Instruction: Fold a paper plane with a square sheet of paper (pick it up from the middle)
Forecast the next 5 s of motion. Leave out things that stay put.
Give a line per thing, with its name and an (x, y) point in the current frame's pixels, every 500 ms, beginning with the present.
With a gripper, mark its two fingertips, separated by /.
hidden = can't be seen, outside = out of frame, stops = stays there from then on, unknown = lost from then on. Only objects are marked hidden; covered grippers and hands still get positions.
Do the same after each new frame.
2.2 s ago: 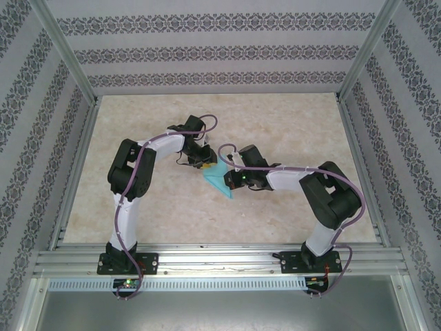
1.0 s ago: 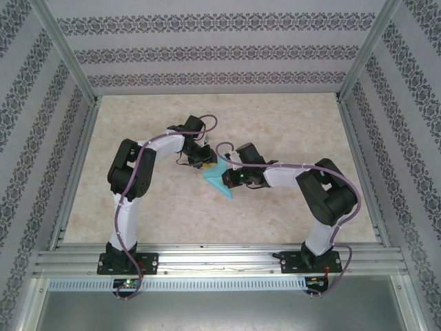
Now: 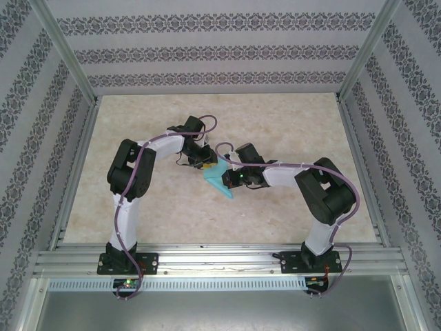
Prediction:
robot's left gripper: (210, 167)/(216, 165) (211, 168)/(216, 165) (211, 168)/(216, 165) (211, 168)/(216, 165) (211, 168)/(216, 165) (212, 158)/(220, 154) (208, 170)/(208, 169) (215, 178)/(215, 178) (216, 178)/(216, 178) (216, 181)/(216, 181) (215, 185)/(215, 184)

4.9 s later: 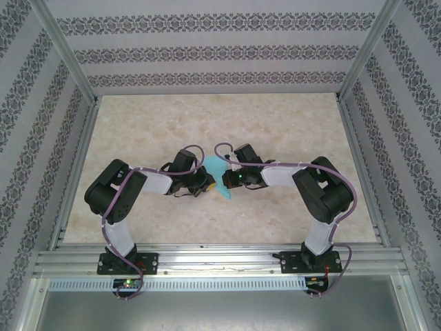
robot's right gripper: (224, 182)/(224, 182) (223, 177)/(228, 177) (220, 187)/(220, 187) (219, 191)/(219, 191) (222, 194)/(222, 194) (225, 195)/(225, 195) (229, 198)/(229, 198) (231, 197)/(231, 198) (223, 193)/(223, 193) stops

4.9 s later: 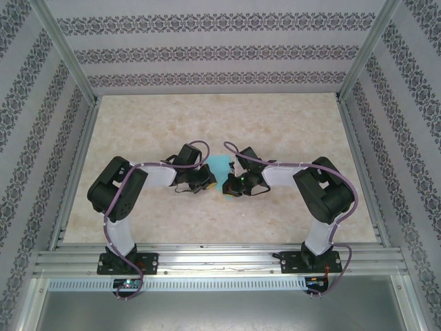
robot's left gripper: (215, 184)/(215, 183) (206, 176)/(207, 176) (199, 166)/(199, 166) (217, 178)/(218, 178) (211, 182)/(212, 182) (205, 172)/(206, 172) (215, 173)/(216, 172) (215, 183)/(215, 182) stops
robot's right gripper: (223, 194)/(223, 194) (224, 194)/(224, 194) (225, 194)/(225, 194) (225, 194)/(226, 194) (225, 194)/(225, 194) (226, 193)/(227, 193) (230, 195)/(231, 195) (230, 195)/(230, 195) (223, 191)/(223, 191) (240, 199)/(240, 199) (226, 186)/(226, 186)

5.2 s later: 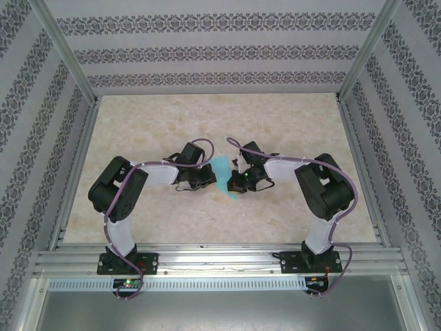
robot's left gripper: (214, 182)/(215, 182) (218, 178)/(218, 178) (212, 183)/(213, 182) (204, 177)/(204, 177) (199, 173)/(204, 170) (201, 179)/(206, 174) (202, 180)/(207, 176) (204, 177)/(210, 172) (207, 175)/(214, 169) stops
robot's right gripper: (228, 192)/(228, 192) (228, 192)/(228, 192) (228, 192)/(228, 192) (228, 192)/(228, 192) (233, 181)/(235, 181) (231, 181)/(236, 182) (231, 180)/(231, 180) (233, 178)/(233, 178) stops

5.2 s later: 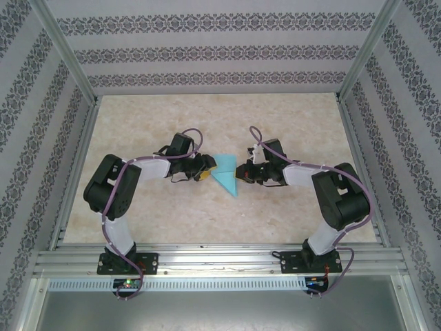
light blue folded paper: (225, 172) (225, 172) (226, 172) (227, 172) (227, 171) (228, 171) (229, 172) (227, 175) (222, 179) (217, 180) (213, 180)
robot's left gripper: (209, 174)/(216, 167) (211, 171)/(218, 164) (213, 170)/(219, 164) (213, 170)/(219, 164) (210, 172)/(217, 164) (214, 171)/(220, 164) (220, 165)/(225, 159) (224, 161)/(225, 159) (217, 164)/(217, 163) (209, 165)/(209, 165) (203, 165)/(204, 165)
robot's right gripper: (234, 176)/(234, 176) (235, 177)/(235, 177) (234, 176)/(234, 176) (235, 176)/(235, 176) (236, 175)/(237, 175) (236, 174)/(236, 174) (236, 177)/(236, 177) (239, 180)/(239, 180) (239, 180)/(244, 182) (233, 185)/(242, 180) (241, 182)/(259, 176)

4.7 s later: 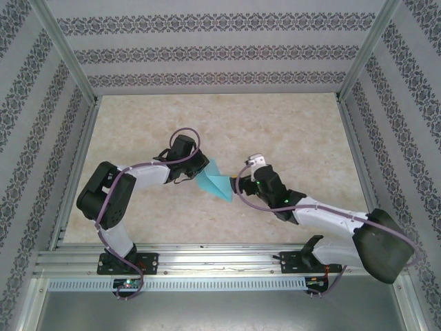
robot's left gripper: (207, 163)/(207, 163) (202, 166)/(202, 166) stops
robot's right gripper: (234, 176)/(257, 169) (229, 196)/(241, 186) (221, 195)/(228, 186) (220, 187)/(224, 182) (220, 187)/(222, 185) (220, 188)/(221, 187) (217, 189)/(220, 186) (219, 189)/(221, 187) stops

